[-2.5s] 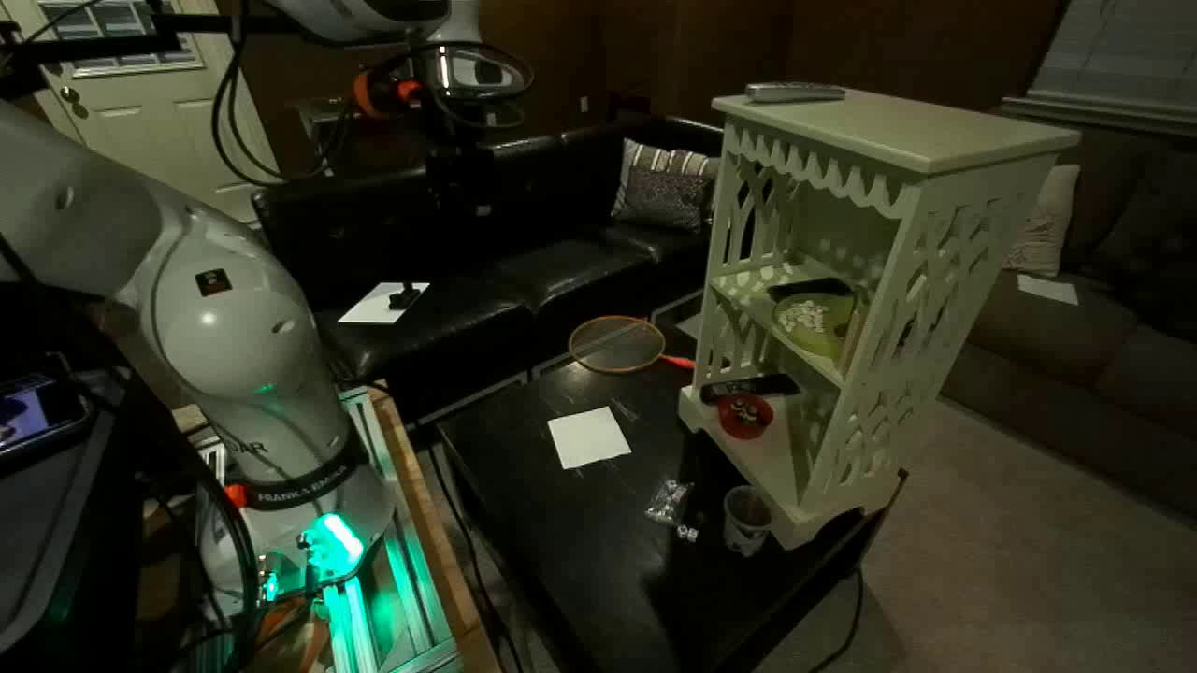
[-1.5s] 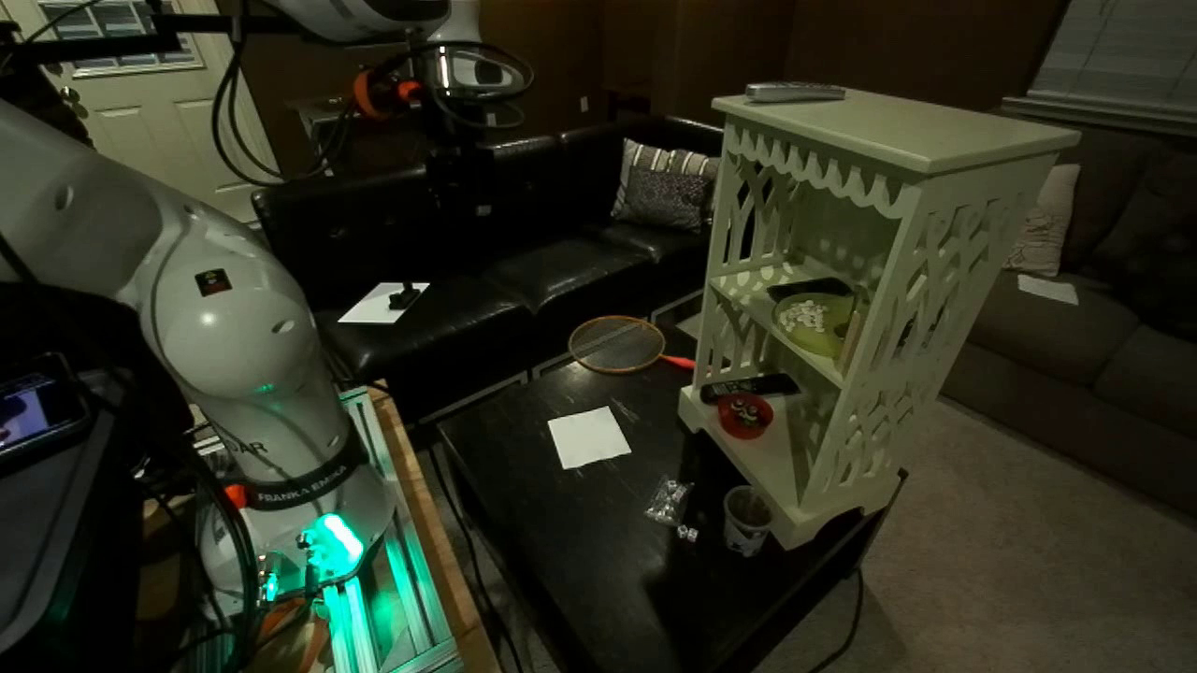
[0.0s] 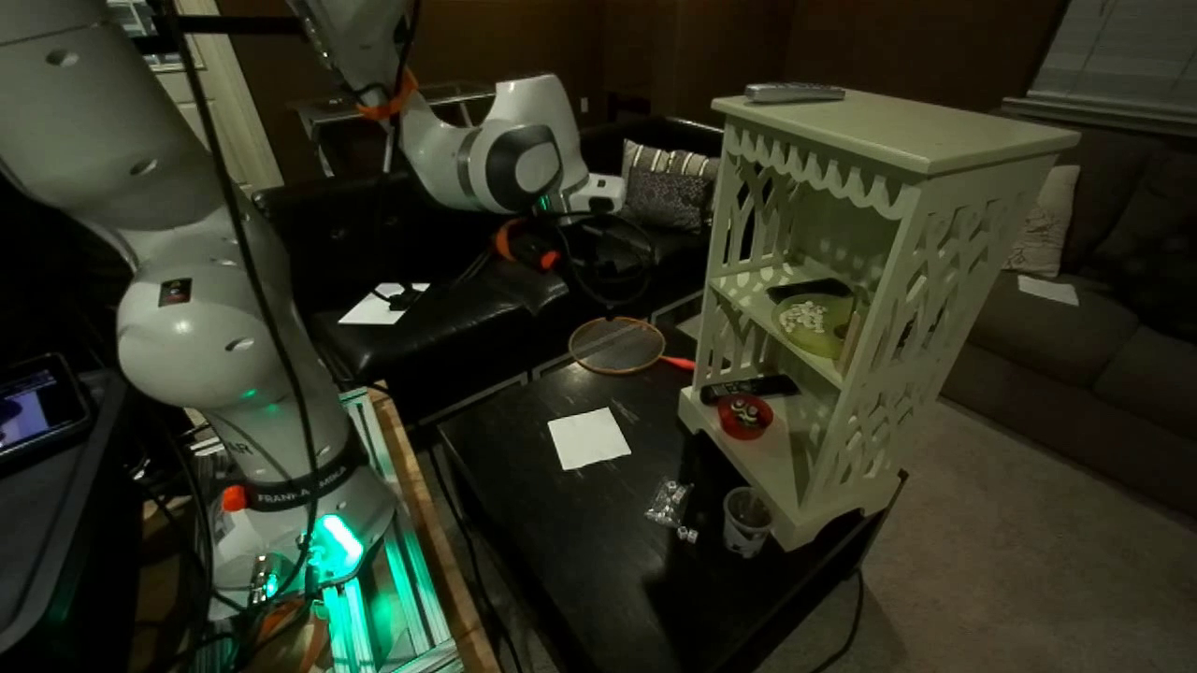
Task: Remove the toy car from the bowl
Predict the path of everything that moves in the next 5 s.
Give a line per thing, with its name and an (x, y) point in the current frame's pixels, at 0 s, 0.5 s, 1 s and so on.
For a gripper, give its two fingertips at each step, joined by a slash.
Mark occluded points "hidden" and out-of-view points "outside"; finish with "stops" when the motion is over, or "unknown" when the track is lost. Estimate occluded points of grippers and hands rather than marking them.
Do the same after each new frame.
gripper: (614, 315)/(583, 298) (629, 306)/(601, 284) (675, 357)/(652, 325) (659, 400)/(640, 367) (681, 406)/(659, 374) (716, 432)/(690, 401) (741, 414)/(715, 384) (746, 401)/(725, 367) (756, 407)/(738, 370) (767, 412)/(746, 377) (766, 399)/(743, 370)

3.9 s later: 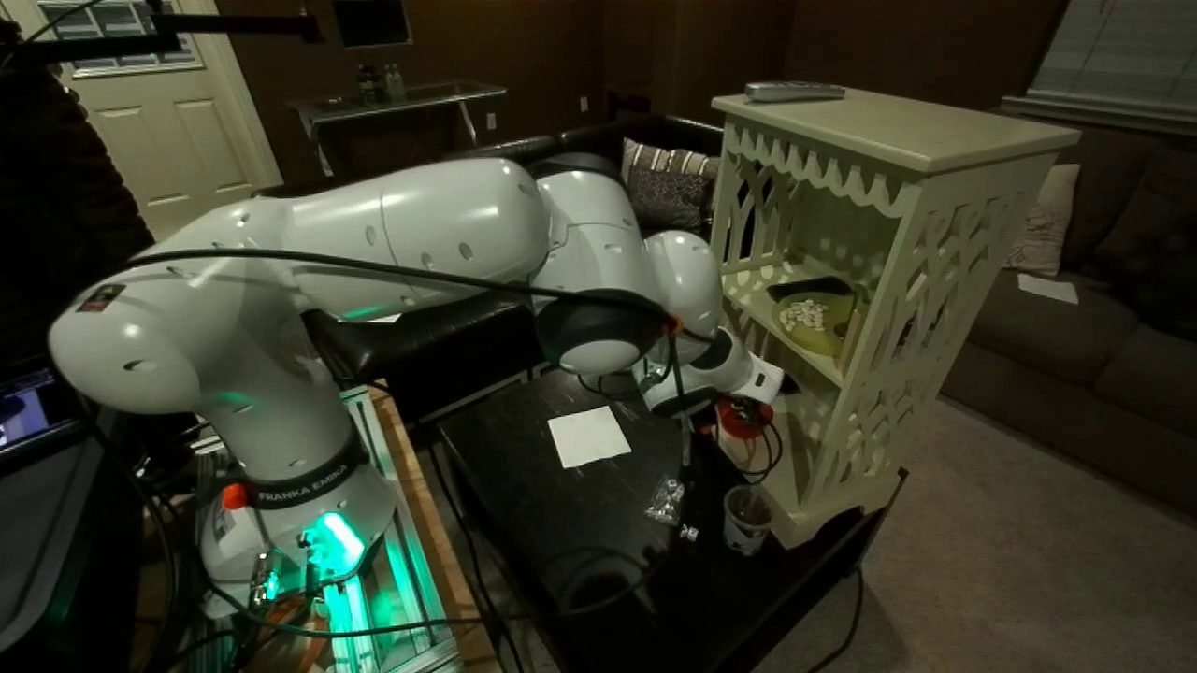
small dark toy car: (744, 411) (744, 411) (744, 411) (744, 411) (745, 412) (746, 414) (746, 414) (745, 404) (741, 390) (735, 387) (720, 405)
gripper: (757, 408)/(740, 371) (763, 410)/(743, 374) (769, 403)/(747, 372) (770, 408)/(745, 380) (775, 420)/(751, 393) (772, 421)/(749, 395) (766, 414)/(755, 402) (760, 407)/(752, 398) (760, 377)/(751, 367) (752, 373)/(743, 364) (716, 388)/(705, 379)

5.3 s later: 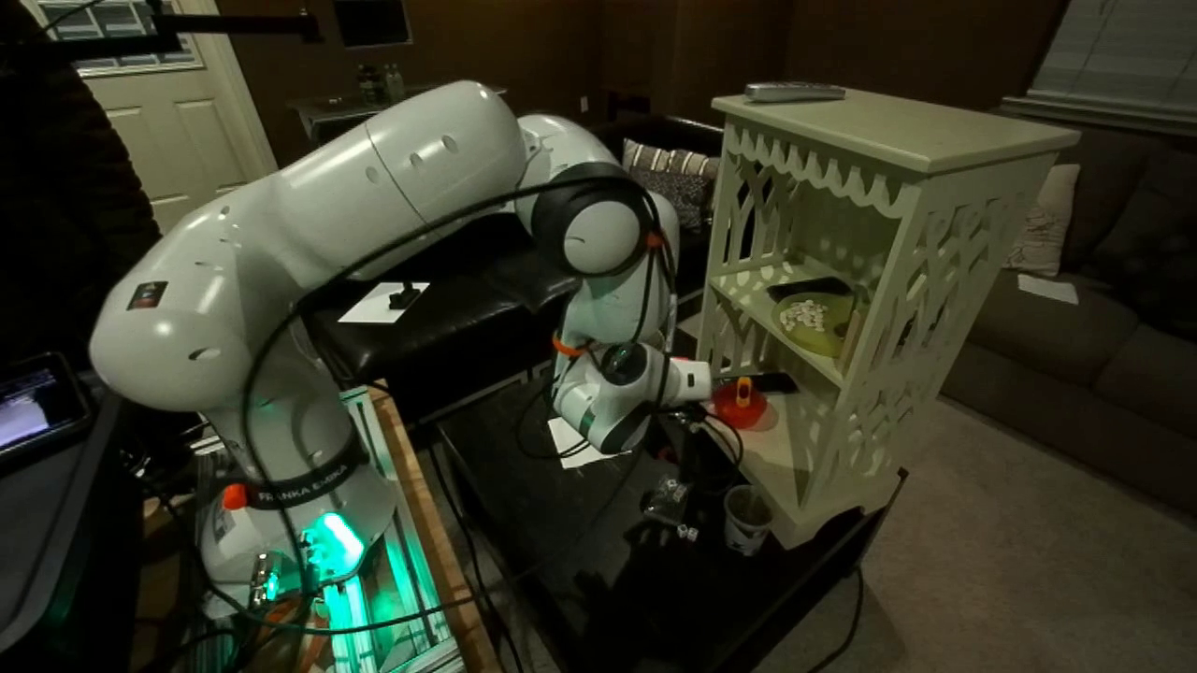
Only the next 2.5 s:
small dark toy car: (709, 423) (691, 452) (674, 477) stops
gripper: (696, 407)/(686, 398) (681, 414)/(672, 404) (665, 442)/(657, 432) (646, 444)/(639, 434) (658, 451)/(650, 441) (663, 447)/(642, 425)

